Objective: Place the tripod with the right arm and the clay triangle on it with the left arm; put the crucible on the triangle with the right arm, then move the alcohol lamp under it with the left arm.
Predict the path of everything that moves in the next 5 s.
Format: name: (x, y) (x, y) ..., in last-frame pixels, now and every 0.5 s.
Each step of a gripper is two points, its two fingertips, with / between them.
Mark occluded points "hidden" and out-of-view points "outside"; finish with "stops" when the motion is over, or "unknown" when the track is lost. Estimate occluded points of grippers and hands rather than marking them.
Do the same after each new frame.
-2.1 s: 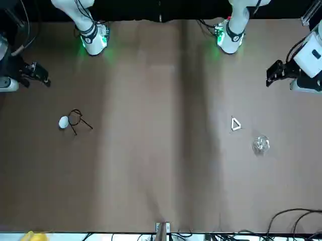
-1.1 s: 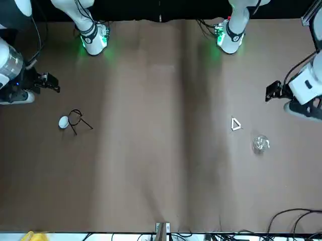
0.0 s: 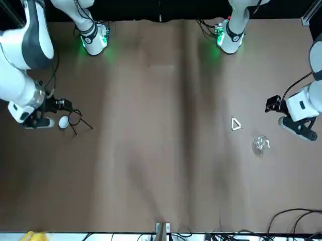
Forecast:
black wire tripod: (78, 122) (78, 122) (78, 122) (78, 122) (78, 122) (78, 122) (78, 122) (78, 122) (84, 124) (91, 127) (116, 134)
left gripper: (71, 111)/(71, 106) (76, 119)/(77, 114) (80, 117)/(80, 112) (81, 116)/(82, 111) (82, 117)/(83, 112) (82, 118)/(83, 114) (81, 118)/(81, 116) (82, 118)/(82, 116) (89, 120)/(89, 118) (97, 122)/(98, 120) (124, 129)/(125, 127)
right gripper: (266, 112)/(266, 108) (253, 121)/(253, 117) (247, 121)/(246, 117) (238, 127)/(236, 124) (235, 129)/(233, 126) (235, 126)/(234, 123) (236, 125)/(235, 123) (237, 127)/(235, 125) (237, 128)/(236, 126) (238, 129)/(236, 127) (231, 127)/(230, 125)

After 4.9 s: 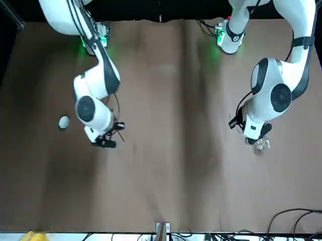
black wire tripod: (113, 134) (135, 135) (148, 133) (160, 131) (165, 127) (166, 124) (168, 123) stops
left gripper: (121, 129)/(122, 127) (144, 131)/(145, 129) (156, 129)/(157, 127) (168, 125)/(169, 123) (174, 121)/(175, 119) (174, 118)/(175, 116) (175, 117)/(176, 115) (175, 118)/(177, 115) (176, 119)/(178, 116) (179, 118)/(182, 113) (175, 118)/(177, 112)

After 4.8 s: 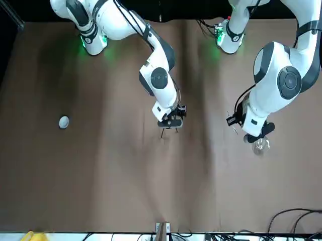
white clay triangle: (232, 124) (228, 123) (204, 116) (176, 118) (167, 120) (163, 122) (163, 122) (164, 121) (165, 120) (166, 119) (167, 118)
white ceramic crucible: (63, 122) (63, 122) hidden (63, 122) (63, 122) (63, 122) (63, 122) (63, 122) (64, 121) (67, 124) (72, 129)
left gripper: (182, 116)/(185, 110) (161, 121)/(162, 115) (95, 128)/(96, 124) (48, 134)/(49, 131) (56, 129)/(56, 126) (61, 125)/(61, 121) (63, 123)/(63, 119) (63, 122)/(63, 119) (63, 122)/(63, 119) (64, 125)/(64, 123) (69, 129)/(69, 127)
right gripper: (229, 125)/(228, 123) (225, 122)/(224, 120) (202, 113)/(201, 111) (175, 114)/(174, 112) (166, 117)/(165, 115) (160, 119)/(159, 117) (161, 119)/(160, 117) (163, 118)/(162, 116) (164, 117)/(163, 115) (166, 116)/(165, 114) (167, 115)/(166, 113)

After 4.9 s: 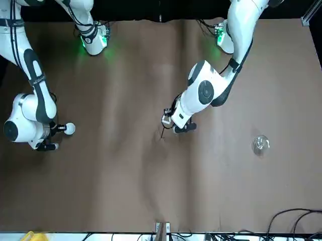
white ceramic crucible: (69, 129) (79, 130) (87, 130) (93, 129) (107, 127) (132, 124) (156, 125) (163, 118) (168, 113) stops
left gripper: (66, 129)/(66, 127) (75, 130)/(75, 127) (82, 131)/(83, 128) (88, 130)/(89, 127) (102, 128)/(103, 125) (128, 123)/(129, 120) (153, 125)/(154, 122) (161, 118)/(162, 115) (166, 114)/(167, 111) stops
right gripper: (167, 115)/(166, 113) (169, 115)/(167, 113) (170, 115)/(168, 112) (170, 115)/(168, 111) (177, 117)/(175, 113) (196, 124)/(195, 119) (234, 140)/(233, 135) (258, 139)/(257, 134) (276, 138)/(275, 134) (289, 143)/(282, 137) (300, 150)/(285, 139)

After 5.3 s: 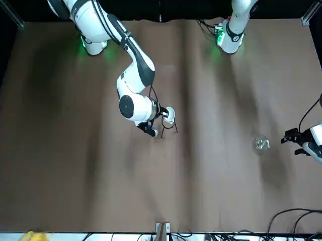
glass alcohol lamp: (261, 145) (261, 145) (261, 145) (261, 145) (261, 145) (261, 145) (261, 145) (261, 145) (254, 144) (242, 139) (222, 127)
left gripper: (167, 115)/(169, 111) (166, 115)/(168, 111) (166, 116)/(167, 111) (163, 117)/(164, 112) (130, 122)/(132, 117) (99, 124)/(101, 119) (76, 112)/(78, 107) (52, 100)/(54, 95) (49, 95)/(51, 90) (56, 95)/(57, 90) (51, 96)/(53, 92)
right gripper: (295, 154)/(281, 142) (288, 152)/(276, 138) (280, 151)/(271, 135) (273, 150)/(266, 132) (269, 152)/(263, 134) (266, 154)/(259, 136) (264, 155)/(258, 137) (263, 155)/(257, 137) (255, 153)/(250, 136) (243, 149)/(238, 131) (222, 138)/(218, 119)

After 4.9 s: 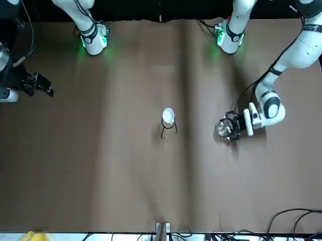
glass alcohol lamp: (224, 129) (206, 117) (194, 110) (184, 109) (177, 112) (174, 112) (174, 115) stops
left gripper: (52, 96)/(53, 91) (48, 97)/(50, 92) (45, 98)/(47, 93) (44, 98)/(46, 93) stops
right gripper: (225, 140)/(220, 120) (207, 126)/(204, 108) (193, 119)/(190, 102) (183, 117)/(180, 100) (177, 121)/(174, 103) (175, 121)/(171, 103) (175, 123)/(171, 106) (175, 124)/(171, 106) (175, 125)/(170, 107) (175, 127)/(170, 107) (176, 129)/(170, 108)

